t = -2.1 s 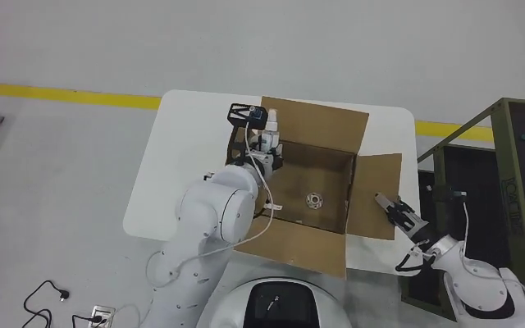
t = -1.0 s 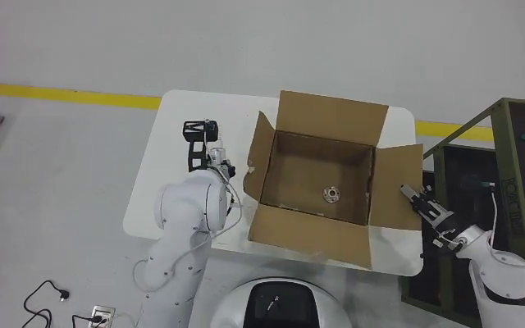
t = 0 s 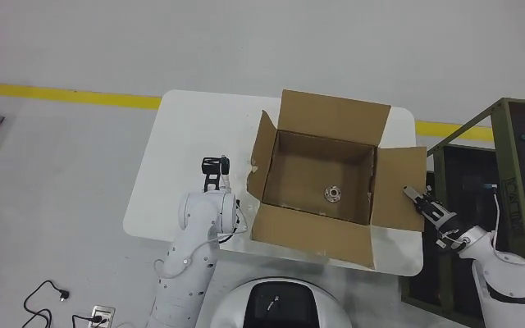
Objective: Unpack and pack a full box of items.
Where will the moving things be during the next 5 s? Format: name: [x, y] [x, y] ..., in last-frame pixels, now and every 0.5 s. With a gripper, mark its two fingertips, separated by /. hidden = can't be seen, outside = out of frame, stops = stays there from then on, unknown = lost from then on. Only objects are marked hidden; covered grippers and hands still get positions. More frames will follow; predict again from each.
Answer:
open cardboard box: [322, 176] [322, 176] [322, 176] [322, 176] [322, 176] [322, 176] [321, 176] [321, 176] [326, 181] [317, 189] [317, 188]
small white-capped spray bottle: [225, 184] hidden hidden hidden hidden hidden hidden [225, 225] stops
robot's left gripper: [219, 201]/[231, 201] [221, 212]/[233, 213] [224, 223]/[235, 225] [224, 225]/[235, 227] [224, 225]/[234, 227] [206, 222]/[246, 229] [190, 204]/[237, 206] [174, 190]/[226, 187] [171, 183]/[223, 177] [174, 176]/[226, 170] [174, 176]/[226, 170]
robot's right gripper: [404, 188]/[404, 188] [404, 188]/[404, 188] [404, 188]/[404, 188] [404, 188]/[404, 188] [404, 188]/[404, 188] [404, 188]/[404, 188] [404, 188]/[404, 188] [402, 189]/[402, 189] [408, 198]/[408, 198] [400, 203]/[400, 203] [410, 192]/[420, 193]

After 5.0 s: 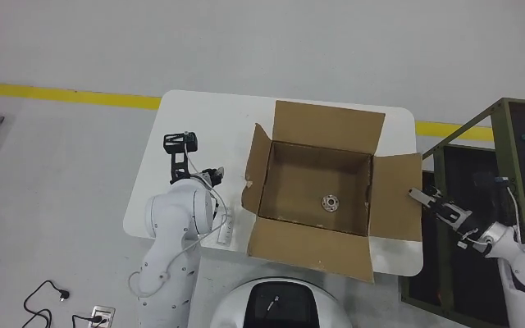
robot's right gripper: [410, 192]/[420, 193] [419, 175]/[467, 164] [409, 178]/[461, 163] [397, 172]/[457, 157] [353, 183]/[407, 161] [353, 183]/[407, 161] [326, 194]/[374, 165] [301, 197]/[338, 167] [298, 198]/[333, 168] [297, 198]/[333, 169] [308, 205]/[344, 178]

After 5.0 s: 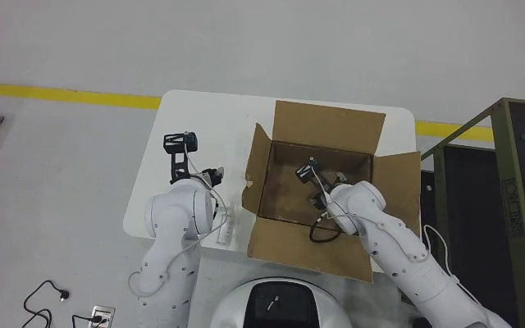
round metal flange: hidden hidden hidden hidden hidden hidden hidden [326, 183] [339, 185] [353, 186] [390, 189]
robot's right gripper: [308, 205]/[344, 178] [312, 206]/[336, 188] [317, 203]/[334, 191] [322, 206]/[336, 196] [320, 206]/[335, 196] [320, 202]/[326, 198] [307, 196]/[313, 192] [320, 189]/[327, 184] [330, 189]/[337, 184] [345, 184]/[354, 180] [388, 182]/[398, 180]

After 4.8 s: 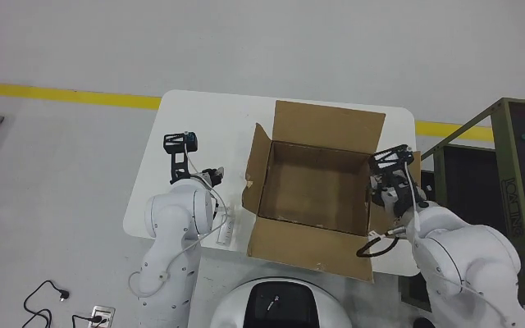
round metal flange: [378, 184] [409, 198] [426, 215] [439, 235] [421, 251] [402, 254] [392, 252] [385, 250] stops
robot's right gripper: [371, 179]/[382, 176] [405, 195]/[416, 193] [424, 215]/[435, 214] [439, 231]/[450, 231] [419, 251]/[428, 251] [400, 252]/[409, 252] [384, 247]/[392, 247] [379, 247]/[394, 247] [388, 244]/[437, 248] [460, 196]/[478, 197] [362, 174]/[363, 174]

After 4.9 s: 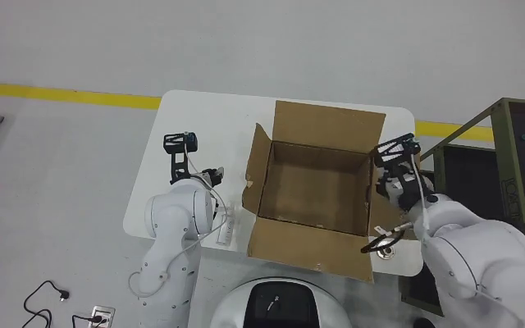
robot's right gripper: [380, 166]/[380, 166] [340, 190]/[340, 190] [340, 190]/[340, 190] [340, 190]/[340, 190] [340, 190]/[340, 190] [349, 178]/[349, 178] [335, 178]/[335, 177] [351, 177]/[352, 177] [357, 171]/[357, 170] [369, 157]/[369, 157] [413, 167]/[414, 167]

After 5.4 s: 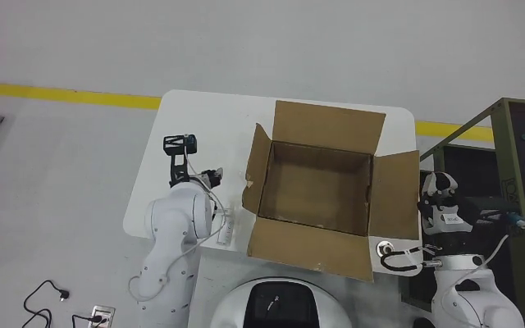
robot's left gripper: [173, 175]/[225, 171] [162, 176]/[215, 183] [162, 178]/[215, 185] [161, 188]/[212, 199] [156, 187]/[205, 201] [162, 198]/[203, 220] [163, 201]/[203, 223] [164, 212]/[204, 228] [166, 213]/[206, 225] [168, 214]/[204, 225] [177, 216]/[200, 223]

